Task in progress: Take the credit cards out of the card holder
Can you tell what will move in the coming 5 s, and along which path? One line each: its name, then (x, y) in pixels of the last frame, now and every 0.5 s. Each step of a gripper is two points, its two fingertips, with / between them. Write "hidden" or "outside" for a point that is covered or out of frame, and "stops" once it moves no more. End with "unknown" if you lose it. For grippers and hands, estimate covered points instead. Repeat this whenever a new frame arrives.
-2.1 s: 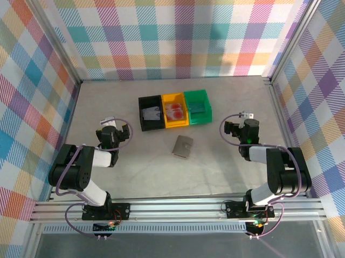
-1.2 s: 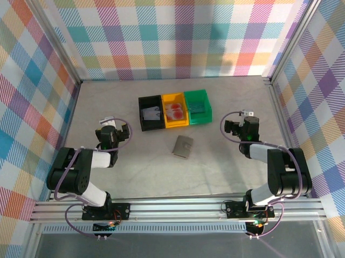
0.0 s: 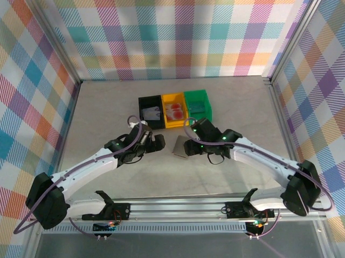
grey-brown card holder: (183, 147) (183, 147) (183, 147) (183, 147) (182, 148) (180, 152) (177, 156) (176, 158) (175, 159) (174, 160) (172, 160)
robot's left gripper: (142, 144)/(161, 140) (142, 155)/(160, 152) (145, 157)/(162, 154) (146, 157)/(163, 155) (148, 159)/(165, 157) (150, 159)/(167, 157) (151, 162)/(168, 161) (151, 164)/(168, 162) stops
robot's right gripper: (188, 148)/(201, 145) (184, 151)/(194, 148) (180, 147)/(187, 143) (184, 145)/(191, 141) (183, 146)/(189, 143) (180, 152)/(186, 150) (178, 155)/(184, 153) (177, 157)/(181, 155) (176, 160)/(182, 158) (177, 160)/(181, 159) (178, 160)/(178, 160)

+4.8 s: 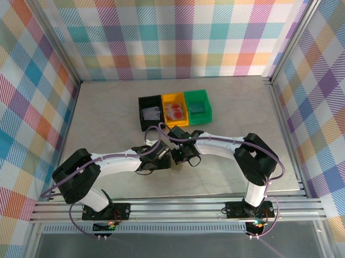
grey-brown card holder: (172, 160) (172, 160) (172, 160) (175, 161) (180, 161) (185, 161) (190, 160) stops
robot's left gripper: (151, 165)/(166, 163) (150, 166)/(165, 164) (150, 166)/(165, 163) (150, 166)/(165, 163) (150, 165)/(164, 162) (150, 166)/(165, 162) (151, 165)/(166, 160) (152, 165)/(167, 160) (155, 167)/(169, 161) (157, 172)/(171, 166) (156, 173)/(170, 167)
robot's right gripper: (177, 160)/(179, 159) (178, 160)/(178, 160) (178, 163)/(178, 163) (178, 163)/(178, 163) (182, 165)/(183, 165) (194, 161)/(194, 161) (201, 153)/(201, 153) (200, 151)/(205, 151) (200, 155)/(206, 156) (195, 157)/(203, 159) (193, 158)/(201, 160)

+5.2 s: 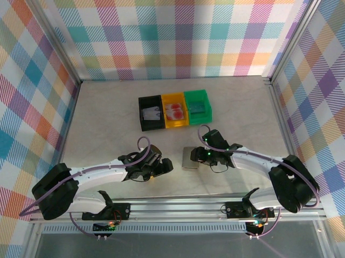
grey-brown card holder: (191, 159) (189, 158) (187, 157) (184, 154) (182, 154) (184, 154) stops
robot's left gripper: (155, 173)/(170, 168) (155, 173)/(170, 168) (155, 173)/(170, 167) (155, 172)/(170, 167) (152, 172)/(167, 166) (144, 175)/(160, 170) (145, 168)/(162, 164) (151, 160)/(170, 157) (161, 158)/(180, 158) (174, 153)/(193, 157) (173, 151)/(190, 158)
robot's right gripper: (192, 158)/(199, 160) (193, 159)/(200, 161) (188, 159)/(194, 160) (177, 148)/(182, 149) (164, 154)/(170, 154) (160, 155)/(168, 156) (166, 151)/(176, 151) (171, 147)/(181, 149) (182, 137)/(193, 140) (205, 141)/(217, 147) (214, 144)/(226, 150)

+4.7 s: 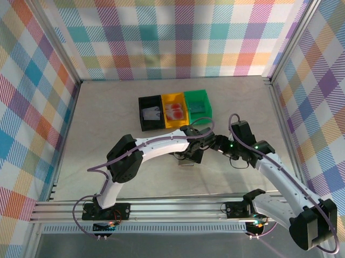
grey-brown card holder: (186, 154) (186, 154) (186, 154) (185, 154) (183, 153) (181, 152) (179, 152) (180, 155) (180, 158) (181, 161) (181, 162)
robot's left gripper: (175, 152)/(194, 158) (174, 152)/(192, 158) (180, 152)/(199, 158) (178, 150)/(194, 157) (177, 151)/(191, 157) (178, 150)/(189, 156) (180, 150)/(184, 153) (176, 147)/(176, 147) (176, 154)/(176, 154) (176, 157)/(176, 157) (172, 158)/(172, 158)
robot's right gripper: (211, 144)/(223, 150) (216, 144)/(228, 150) (222, 145)/(235, 151) (224, 147)/(236, 153) (221, 145)/(232, 151) (220, 145)/(231, 151) (219, 143)/(230, 149) (213, 146)/(222, 151) (191, 159)/(199, 162) (186, 157)/(191, 160) (186, 160)/(191, 163)

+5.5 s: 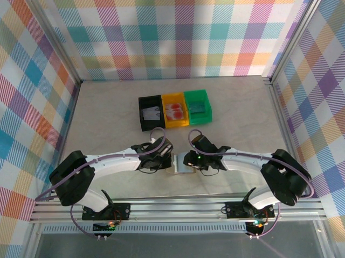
robot's left gripper: (167, 163)/(167, 163) (165, 164)/(165, 164) (166, 164)/(166, 164) (166, 164)/(166, 164) (166, 164)/(166, 164) (166, 164)/(166, 164) (165, 163)/(165, 163) (164, 163)/(164, 163) (163, 163)/(163, 163) (151, 165)/(165, 165) (150, 165)/(165, 165)
robot's right gripper: (185, 162)/(190, 164) (175, 161)/(180, 162) (178, 160)/(186, 161) (184, 163)/(192, 164) (185, 164)/(193, 166) (185, 164)/(190, 165) (181, 160)/(183, 160) (170, 159)/(173, 159) (171, 161)/(174, 162) (171, 163)/(175, 164) (174, 157)/(178, 157)

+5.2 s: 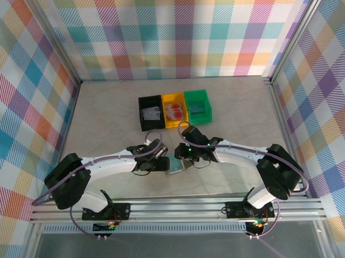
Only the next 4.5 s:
robot's right gripper: (176, 155)/(180, 156) (178, 161)/(181, 162) (177, 162)/(180, 163) (177, 160)/(180, 160) (175, 159)/(178, 160) (174, 161)/(177, 161) (176, 161)/(176, 161) (177, 160)/(177, 160) (181, 160)/(181, 160) (179, 161)/(181, 161)

